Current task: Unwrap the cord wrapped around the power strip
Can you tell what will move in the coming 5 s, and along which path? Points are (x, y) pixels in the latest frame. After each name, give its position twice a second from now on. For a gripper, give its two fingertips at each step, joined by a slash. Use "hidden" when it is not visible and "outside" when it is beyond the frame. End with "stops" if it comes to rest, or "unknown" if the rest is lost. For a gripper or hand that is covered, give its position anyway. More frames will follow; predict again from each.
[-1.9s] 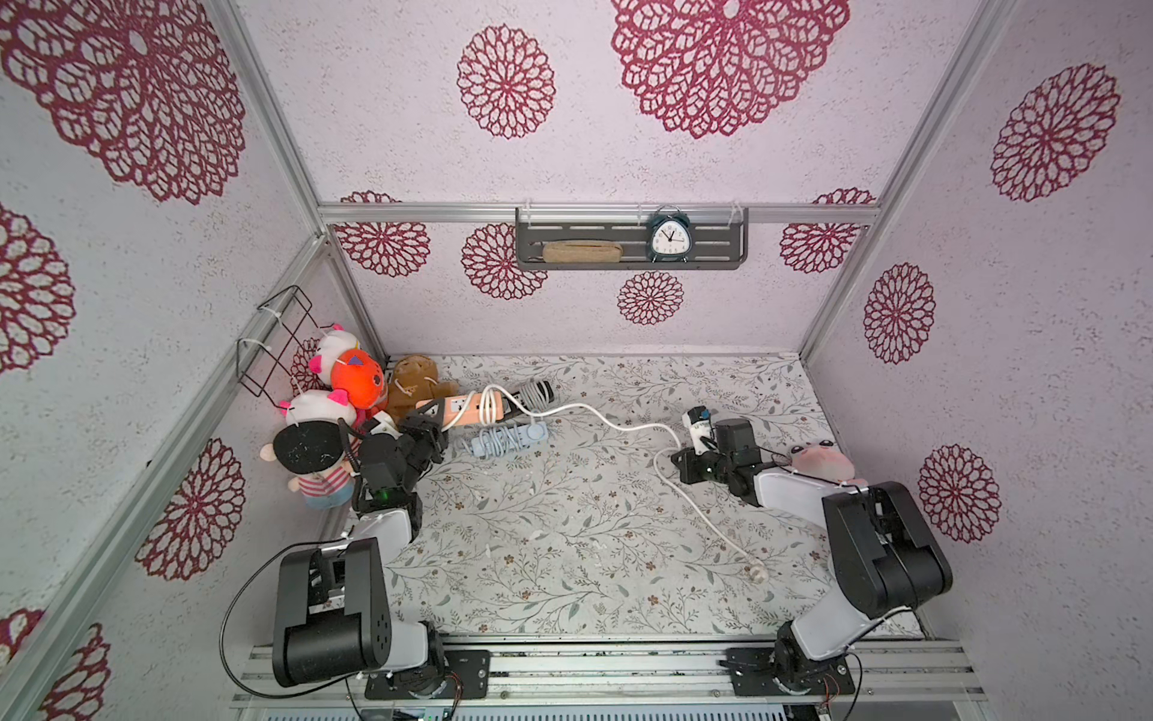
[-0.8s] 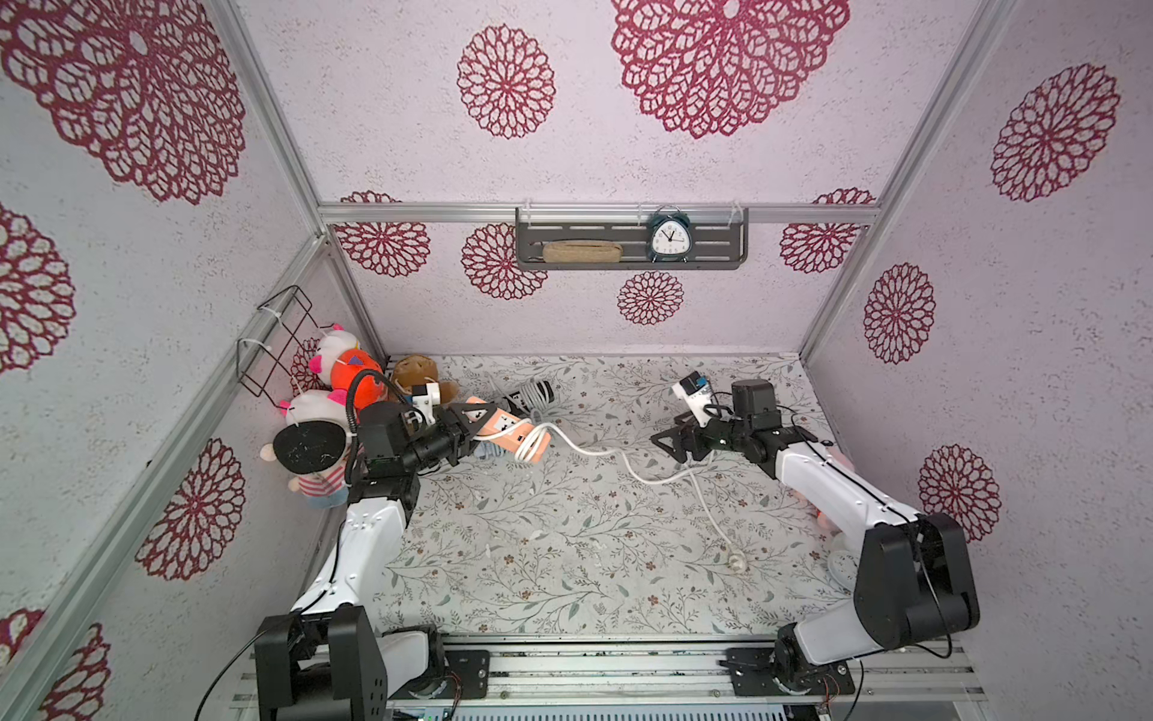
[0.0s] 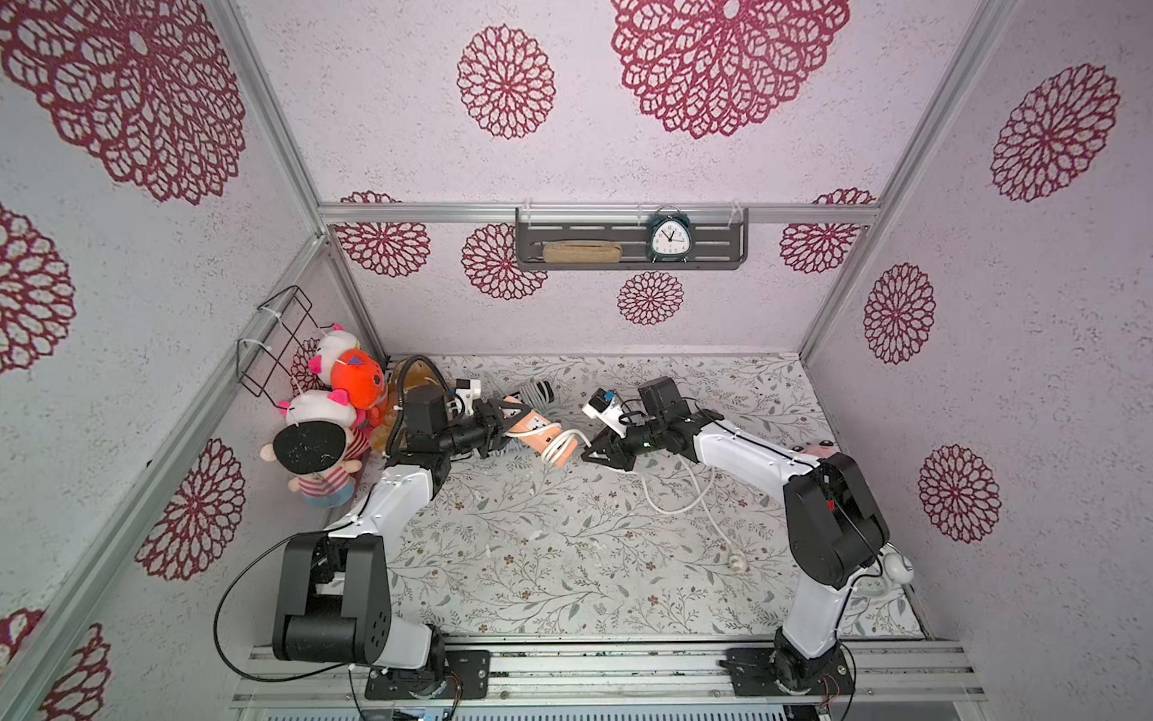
orange power strip: (539, 433) (534, 413) (529, 401) (472, 402) (439, 432) (436, 465) (466, 470) (506, 461) (536, 431) (541, 430) (535, 423)
white power cord: (649, 479) (649, 478) (656, 471) (667, 455) (670, 456) (675, 434) (674, 449) (679, 465) stops
robot's left gripper: (527, 420)/(530, 409) (517, 405)/(519, 394) (518, 382)/(516, 371) (451, 398)/(447, 387) (415, 431)/(414, 418) (414, 463)/(415, 449) (447, 462)/(451, 449) (490, 455)/(498, 444) (524, 414)/(533, 405) (530, 414)/(538, 406) (517, 409)/(527, 401)
robot's right gripper: (583, 457)/(586, 450) (585, 460)/(586, 457) (615, 462)/(617, 461) (678, 442)/(681, 441) (696, 439)/(699, 438) (721, 378)/(724, 378) (696, 398)/(704, 396) (661, 426)/(688, 415) (598, 484)/(612, 460) (580, 465)/(583, 461) (599, 451)/(601, 449)

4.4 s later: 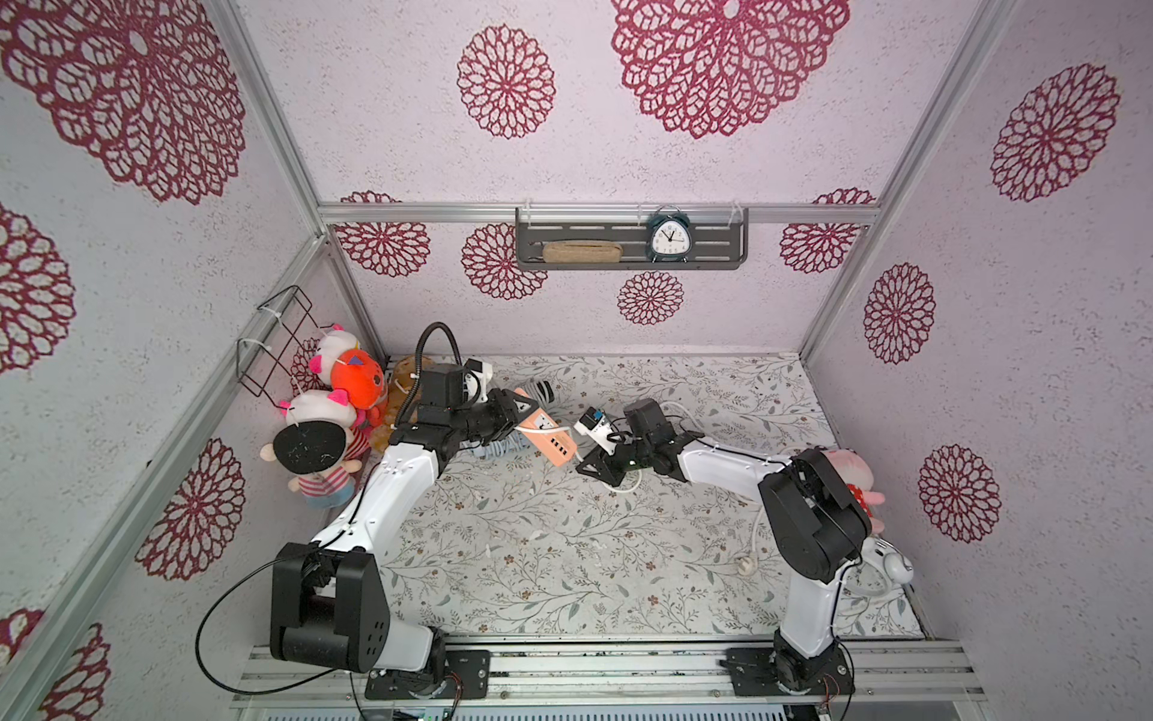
orange power strip: (542, 431) (535, 427) (535, 406) (547, 399) (565, 396) (572, 404) (580, 410) (586, 404) (588, 415) (589, 427) (590, 432)
robot's left gripper: (530, 414)/(538, 406) (519, 411)/(529, 403) (525, 386)/(531, 376) (522, 369)/(528, 360) (561, 388)/(569, 381) (570, 393)/(578, 387) (560, 404)/(583, 391) (536, 413)/(565, 392) (554, 419)/(574, 389) (560, 412)/(570, 394) (573, 405)/(585, 389)
robot's right gripper: (578, 470)/(582, 464) (598, 445)/(600, 443) (597, 488)/(599, 486) (602, 500)/(624, 472) (592, 447)/(617, 415) (585, 449)/(606, 424) (590, 442)/(603, 428) (610, 440)/(628, 425) (602, 438)/(617, 420) (597, 444)/(610, 425) (615, 445)/(642, 417)

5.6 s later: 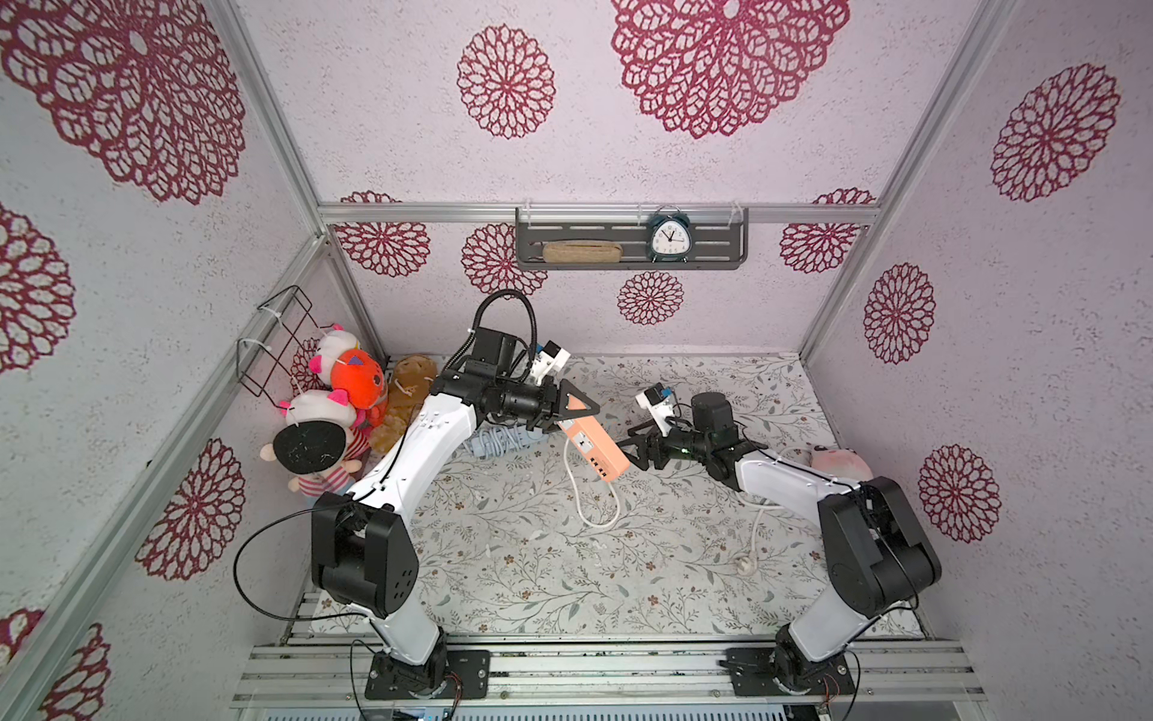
orange power strip: (593, 438) (591, 452) (578, 479) (566, 493) (578, 489) (563, 499) (538, 520) (529, 528) (529, 526) (525, 524) (511, 530)
robot's left gripper: (587, 419)/(598, 410) (590, 433)/(600, 426) (580, 457)/(592, 453) (569, 470)/(583, 468) (588, 463)/(597, 462) (571, 477)/(584, 479) (545, 491)/(563, 496) (530, 507)/(550, 511) (533, 501)/(552, 505) (530, 499)/(549, 504) (515, 508)/(536, 513)
robot's right gripper: (613, 448)/(628, 433) (573, 447)/(587, 430) (588, 421)/(588, 421) (593, 444)/(608, 425) (561, 446)/(575, 426) (592, 417)/(593, 416) (610, 434)/(614, 431) (597, 478)/(622, 471) (576, 488)/(592, 488) (622, 461)/(625, 461) (689, 411)/(693, 411)

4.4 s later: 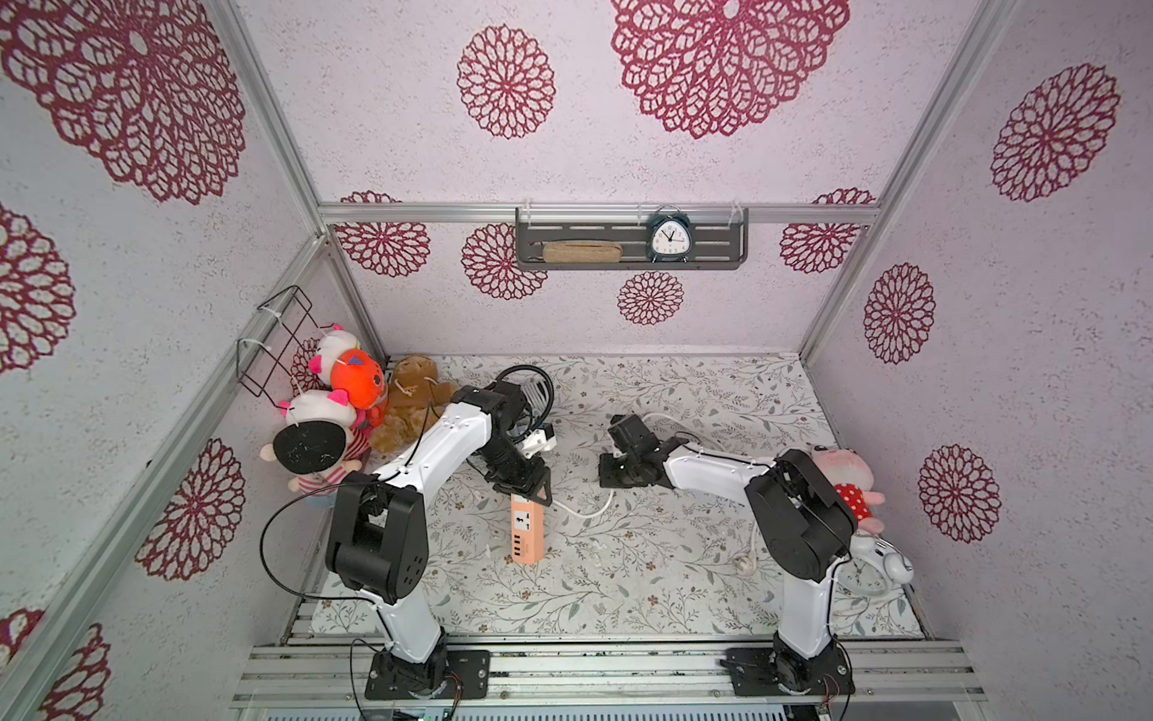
orange power strip: (526, 523) (519, 528) (481, 537) (464, 550) stops
white power cord: (670, 483) (676, 469) (665, 469) (659, 476) (654, 479) (654, 479) (654, 479) (654, 479) (654, 479) (654, 499) (654, 522)
robot's left gripper: (530, 499)/(550, 504) (522, 505)/(542, 510) (481, 515)/(504, 518) (457, 537)/(482, 535) (444, 538)/(489, 532) (433, 507)/(479, 501) (486, 462)/(519, 462) (522, 441)/(552, 442) (515, 440)/(546, 441) (511, 437)/(541, 437) (504, 435)/(534, 434)
robot's right gripper: (603, 475)/(607, 475) (684, 417)/(688, 417) (694, 407)/(697, 407) (668, 438)/(672, 438) (651, 448)/(655, 448) (638, 447)/(655, 447) (705, 454)/(731, 459) (677, 414)/(709, 417) (673, 397)/(699, 398) (671, 455)/(694, 452) (660, 517)/(681, 515)

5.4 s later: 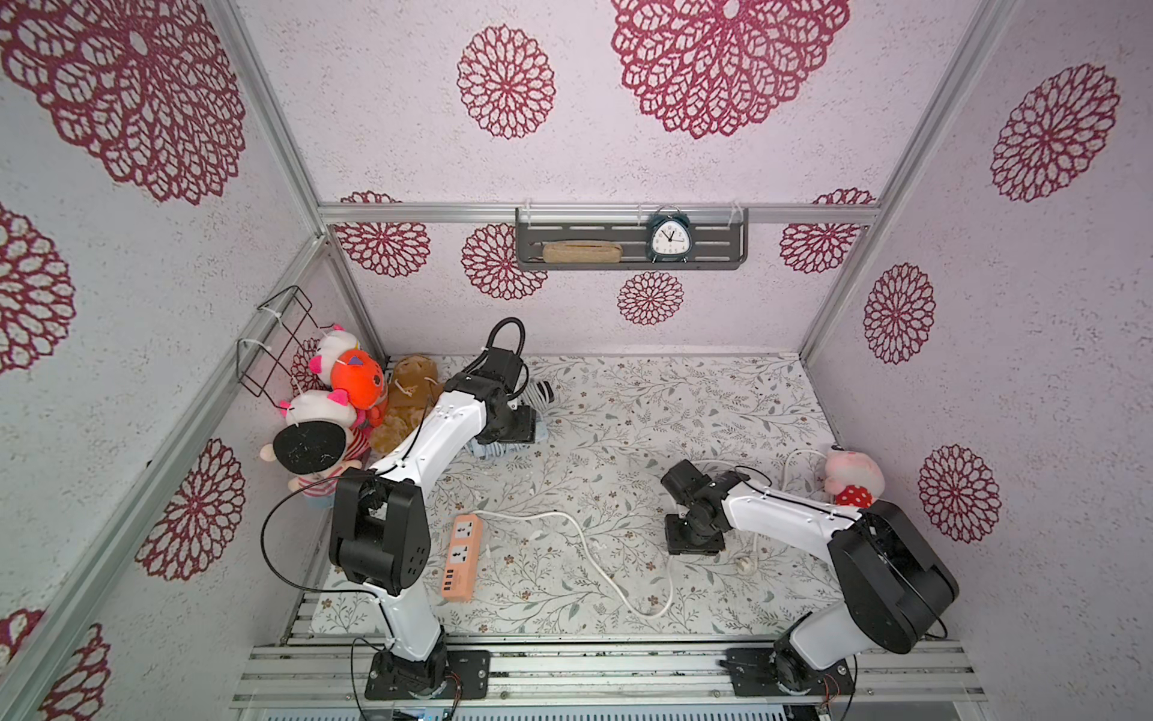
light blue power strip with cord: (510, 440) (510, 440) (510, 440) (514, 442) (531, 447) (547, 451) (545, 452) (554, 450) (572, 436) stops
robot's left gripper: (500, 436)/(531, 435) (462, 424)/(505, 425) (476, 440)/(515, 450) (485, 429)/(518, 447) (527, 446)/(559, 463) (513, 445)/(548, 465) (522, 453)/(555, 474) (532, 463)/(553, 475) (566, 438)/(585, 450) (570, 451)/(588, 463) (569, 455)/(587, 466)
robot's right gripper: (670, 550)/(692, 550) (661, 477)/(693, 480) (654, 469)/(683, 471) (659, 473)/(688, 475) (663, 467)/(691, 470) (664, 466)/(693, 470) (663, 469)/(692, 472) (640, 465)/(668, 466) (614, 428)/(636, 424) (602, 419)/(622, 411) (599, 421)/(614, 414)

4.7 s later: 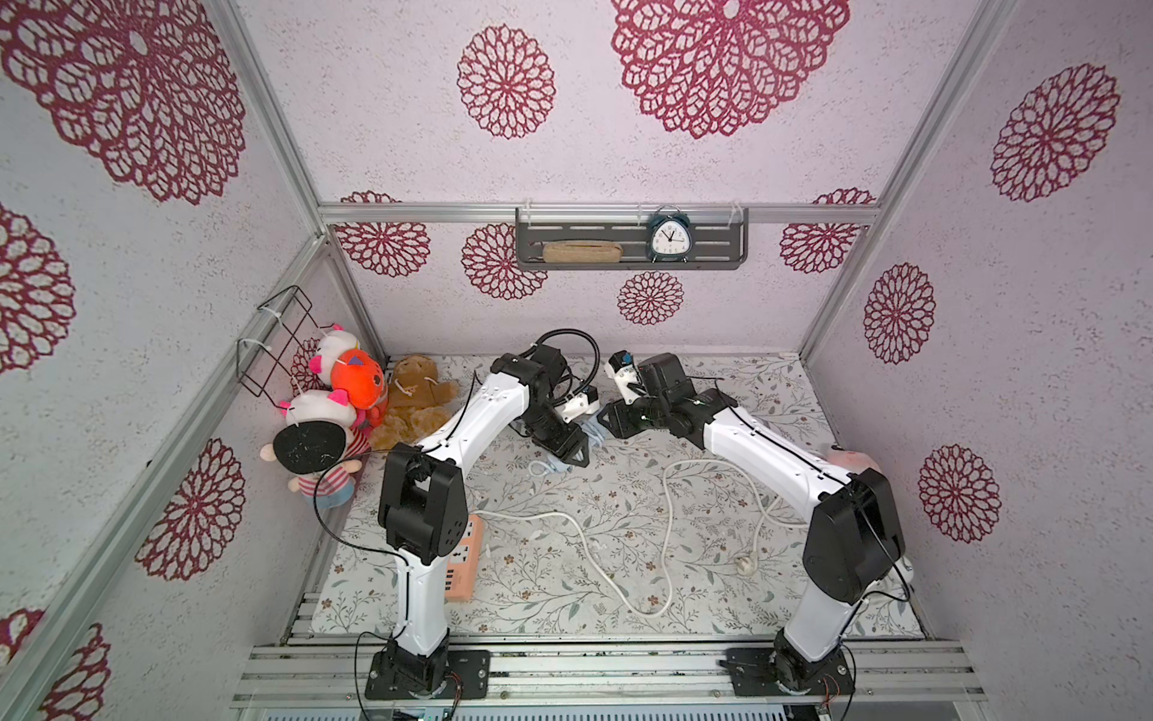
light blue power strip with cord: (578, 438) (579, 439) (581, 442) (585, 446) (589, 452) (588, 461) (582, 470) (593, 451) (601, 441) (603, 446) (602, 452)
robot's left gripper: (569, 453)/(587, 465) (569, 452)/(588, 464) (569, 448)/(593, 461) (574, 451)/(594, 464) (584, 466)/(603, 473) (578, 467)/(598, 475) (567, 481)/(587, 490) (583, 462)/(602, 468) (594, 456)/(613, 461) (593, 451)/(612, 457) (594, 465)/(611, 472)
robot's right gripper: (599, 419)/(616, 412) (600, 420)/(613, 414) (604, 425)/(618, 421) (607, 427)/(621, 424) (613, 435)/(626, 430) (613, 432)/(626, 430) (629, 417)/(631, 418) (637, 427)/(662, 434) (619, 418)/(643, 426) (628, 424)/(651, 416) (628, 446)/(646, 440)

